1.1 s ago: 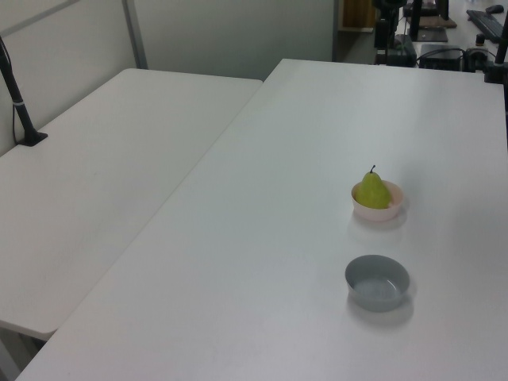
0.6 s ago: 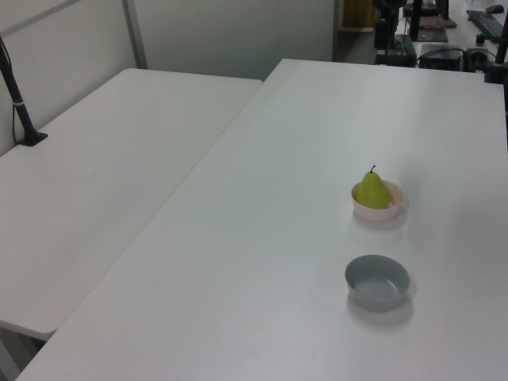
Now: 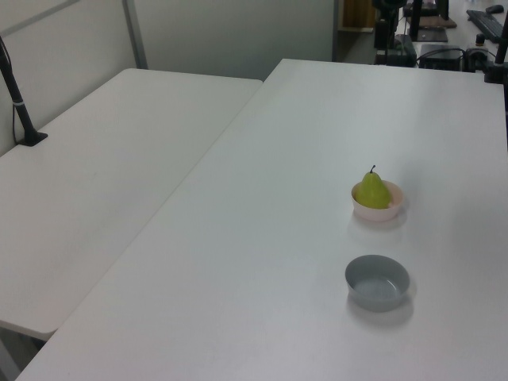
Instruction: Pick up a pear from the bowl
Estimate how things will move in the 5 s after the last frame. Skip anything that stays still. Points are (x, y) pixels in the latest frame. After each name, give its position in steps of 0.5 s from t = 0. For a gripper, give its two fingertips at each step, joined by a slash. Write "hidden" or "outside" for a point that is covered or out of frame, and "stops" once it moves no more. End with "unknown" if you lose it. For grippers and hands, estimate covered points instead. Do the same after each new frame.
green pear: (372, 193) (372, 193) (372, 193) (372, 193) (372, 193) (372, 193) (372, 193) (373, 193) (372, 189) (373, 163) (374, 120)
gripper: (389, 50)/(382, 64) (389, 51)/(382, 66) (377, 64)/(374, 80) (372, 96)/(378, 115) (378, 142)/(387, 162) (371, 173)/(379, 195) (371, 182)/(380, 202) (371, 187)/(380, 207) (371, 188)/(379, 206) (370, 154)/(379, 171) (373, 116)/(378, 131)

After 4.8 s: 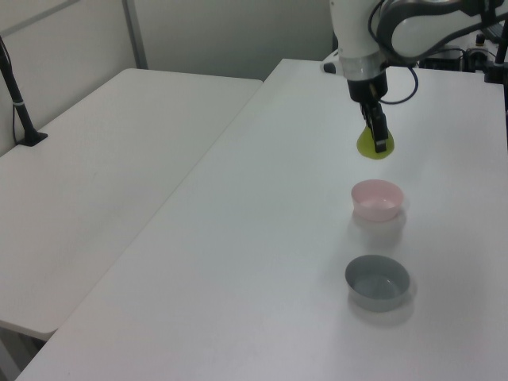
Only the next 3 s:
green pear: (375, 141) (372, 107) (365, 122) (361, 149) stops
gripper: (374, 135)/(381, 151) (375, 97)/(375, 111) (366, 118)/(365, 132) (363, 143)/(363, 158) (358, 125)/(357, 144) (377, 63)/(369, 80) unknown

